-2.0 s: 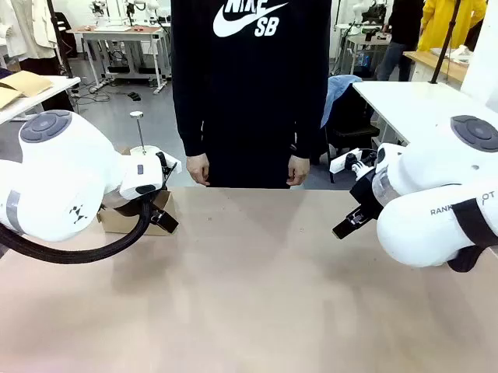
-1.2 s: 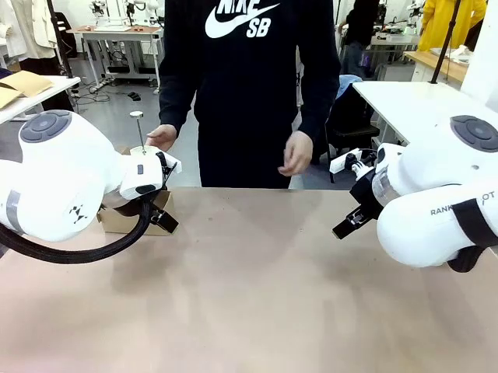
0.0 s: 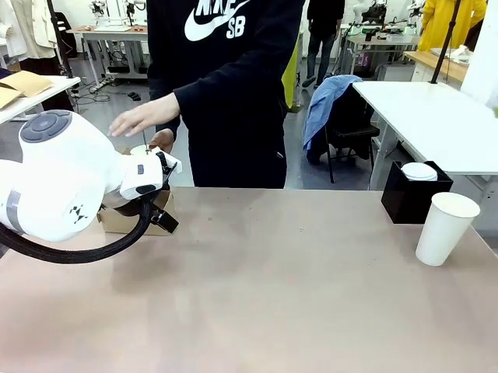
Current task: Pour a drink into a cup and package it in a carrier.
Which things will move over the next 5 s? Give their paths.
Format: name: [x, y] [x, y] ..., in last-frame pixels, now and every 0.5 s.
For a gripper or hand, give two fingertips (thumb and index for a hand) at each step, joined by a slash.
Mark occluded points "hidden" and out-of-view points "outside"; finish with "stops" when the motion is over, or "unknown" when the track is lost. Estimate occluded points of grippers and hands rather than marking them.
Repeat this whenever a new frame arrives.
glass French press: [148, 174] [148, 174] [148, 174] [148, 174] [148, 174] [148, 174] [150, 171] [159, 145] [167, 96] [180, 92] [195, 89]
tall white paper cup: [445, 228] [445, 228] [445, 228] [445, 228] [445, 228] [445, 228] [444, 228] [440, 226] [436, 225] stops
hand on the left: [150, 144]/[156, 154] [151, 144]/[156, 154] [151, 144]/[156, 154] [151, 144]/[157, 154] [153, 145]/[157, 156] [153, 146]/[158, 156] [154, 143]/[158, 154] [155, 119]/[158, 130] [152, 68]/[157, 80] [164, 67]/[166, 82] [181, 66]/[183, 81]
hand on the right: [131, 129]/[110, 132] [134, 138]/[113, 141] [133, 139]/[112, 142] [133, 138]/[114, 144] [129, 132]/[121, 145] [129, 134]/[124, 145] [134, 134]/[128, 142] [153, 108]/[139, 113] [164, 57]/[151, 56] [178, 52]/[164, 51] [195, 49]/[182, 47]
robot's right gripper: outside/[492, 106] outside outside outside [481, 202]/[488, 220] [464, 213]/[471, 232] [452, 216]/[459, 235] [433, 219]/[440, 237] [421, 216]/[427, 233] [416, 217]/[421, 232] [417, 217]/[422, 232]

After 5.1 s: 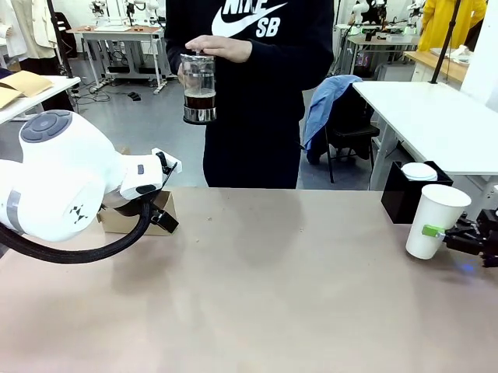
glass French press: [198, 88] [214, 86] [224, 89] [241, 102] [258, 113] [272, 124] [275, 127] [275, 127] [275, 127] [273, 130] [271, 134]
tall white paper cup: [436, 221] [406, 183] [322, 164] [300, 176] stops
hand on the left: [184, 66]/[187, 80] [202, 62]/[202, 82] [212, 65]/[211, 82] [231, 72]/[227, 91] [250, 84]/[244, 99] [270, 92]/[267, 106] [281, 96]/[277, 109] [285, 96]/[282, 109] [289, 97]/[285, 110] [278, 100]/[273, 113] [267, 103]/[261, 117]
hand on the right: [198, 49]/[186, 46] [220, 49]/[208, 44] [236, 53]/[223, 47] [254, 67]/[242, 64] [272, 78]/[261, 78] [282, 93]/[292, 99] [287, 103]/[303, 111] [289, 101]/[309, 113] [291, 99]/[310, 114] [279, 99]/[296, 110] [267, 99]/[282, 106]
robot's right gripper: [419, 215]/[424, 229] [389, 172]/[384, 187] [312, 159]/[305, 170] [294, 171]/[287, 180] stops

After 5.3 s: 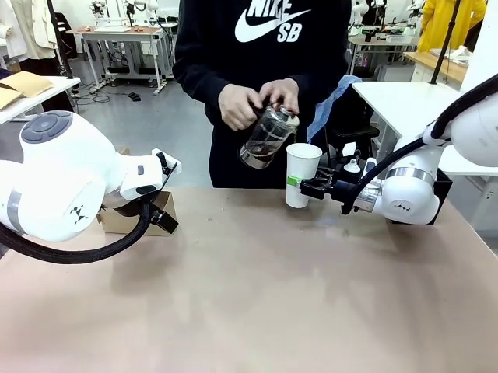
glass French press: [269, 136] [197, 146] [145, 173] stops
hand on the left: [261, 105]/[254, 119] [187, 119]/[187, 133] [150, 144]/[153, 155] [168, 160]/[169, 169] [186, 176]/[185, 183] [212, 180]/[209, 188] [262, 181]/[265, 187] [272, 174]/[276, 195] [281, 166]/[286, 202] [286, 170]/[290, 202] [271, 175]/[273, 198]
hand on the right: [260, 99]/[273, 103] [196, 110]/[182, 115] [146, 137]/[131, 141] [224, 144]/[219, 151] [302, 152]/[308, 161] [391, 146]/[406, 152] [418, 149]/[428, 165] [356, 146]/[365, 160] [294, 142]/[301, 156] [283, 146]/[296, 158] [292, 152]/[304, 163]

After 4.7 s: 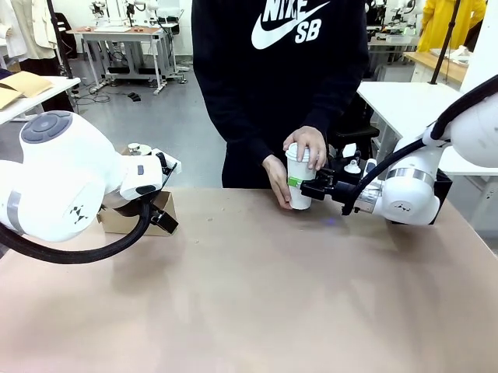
glass French press: [145, 173] [145, 173] [145, 173] [145, 173] [145, 173] [145, 173] [149, 170] [176, 154] [245, 135] [322, 109] hidden
tall white paper cup: [301, 177] [301, 177] [301, 176] [301, 176] [301, 176] [301, 176] [302, 162] [303, 112] [299, 84] stops
white plastic lid: [303, 152] [303, 152] [303, 151] [303, 151] [303, 151] [303, 151] [305, 135] [307, 76] [303, 40] stops
hand on the left: [287, 173]/[290, 201] [260, 176]/[261, 196] [232, 178]/[232, 191] [201, 175]/[200, 182] [155, 148]/[157, 158] [141, 142]/[149, 153] [145, 138]/[153, 150] [170, 121]/[176, 134] [229, 107]/[232, 126] [292, 92]/[296, 108] outside
hand on the right: [284, 148]/[300, 160] [297, 154]/[308, 166] [310, 161]/[316, 171] [320, 165]/[322, 175] [321, 160]/[324, 170] [324, 157]/[327, 168] [320, 160]/[321, 169] [303, 168]/[301, 176] [304, 154]/[305, 161] [308, 141]/[309, 147] outside
robot's right gripper: [296, 171]/[288, 179] [296, 170]/[289, 179] [296, 170]/[288, 179] [295, 170]/[288, 179] [295, 170]/[288, 179] [295, 170]/[288, 179] [296, 161]/[288, 170] [293, 104]/[287, 112] [284, 82]/[278, 90] stops

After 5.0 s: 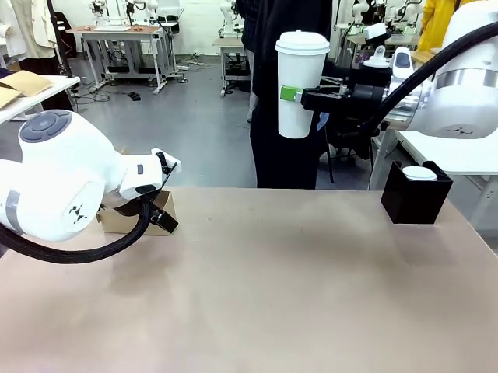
brown cardboard cup carrier: [136, 207] [136, 207] [136, 207] [136, 207] [136, 207] [136, 207] [136, 207] [157, 211] [184, 216] [211, 221] [241, 256]
white lidded paper cup: [110, 192] [110, 192] [110, 192] [110, 192] [110, 192] [110, 192] [110, 192] [130, 196] [156, 201] [182, 207] [215, 241]
robot's left gripper: [176, 232]/[151, 214] [166, 199]/[136, 184] [139, 146]/[101, 138] [146, 150]/[110, 147] [129, 163]/[124, 163] [132, 164]/[121, 163] [130, 165]/[129, 164] [130, 161]/[129, 161] [143, 133]/[143, 133] [207, 171]/[206, 171] [245, 211]/[244, 211]

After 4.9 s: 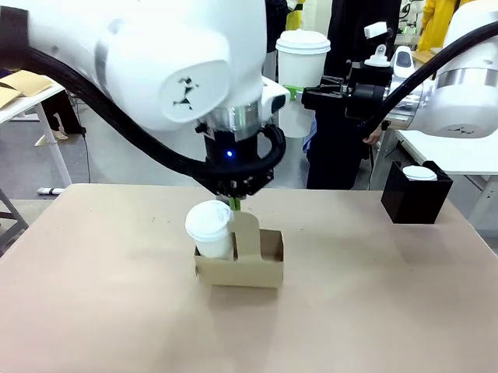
tall white paper cup: [299, 86] [299, 86] [299, 86] [299, 86] [303, 130] [304, 169] [297, 186] [293, 190] [285, 205] [283, 217] [277, 222]
white plastic lid: [303, 43] [303, 43] [303, 43] [303, 43] [306, 90] [307, 134] [301, 153] [296, 156] [289, 169] [286, 184] [277, 192]
brown cardboard cup carrier: [240, 253] [245, 268] [245, 268] [245, 268] [245, 268] [245, 268] [245, 268] [245, 268] [245, 268] [245, 268] [248, 263]
white lidded paper cup: [213, 237] [220, 253] [220, 253] [220, 253] [220, 253] [220, 253] [220, 253] [220, 253] [220, 253] [220, 253] [223, 246]
hand on the left: [373, 140]/[366, 142] [373, 137]/[368, 140] [373, 139]/[367, 142] [372, 137]/[364, 140] outside [301, 115]/[296, 120] [258, 116]/[256, 120] [226, 117]/[224, 122] [226, 128]/[225, 133] [224, 149]/[223, 155] [196, 180]/[195, 186]
hand on the right: outside outside outside outside [348, 110]/[348, 116] [351, 106]/[351, 113] [325, 119]/[324, 124] [297, 122]/[296, 127] [296, 136]/[294, 142] [299, 143]/[297, 148] [296, 156]/[295, 162]
robot's left gripper: [240, 205]/[239, 205] [252, 226]/[251, 226] [253, 224]/[252, 224] [268, 212]/[230, 209] [239, 178]/[201, 172] [159, 183]/[128, 170] [139, 200]/[119, 181] [138, 195]/[120, 175] [116, 200]/[110, 178] [109, 214]/[110, 188] [109, 211]/[109, 185]
robot's right gripper: [287, 81]/[281, 89] [287, 81]/[281, 89] [287, 81]/[281, 89] [287, 82]/[281, 89] [286, 118]/[288, 128] [283, 166]/[296, 182] [276, 180]/[290, 199] [270, 184]/[286, 203] [261, 200]/[280, 217] [260, 211]/[279, 228] [255, 218]/[274, 236]

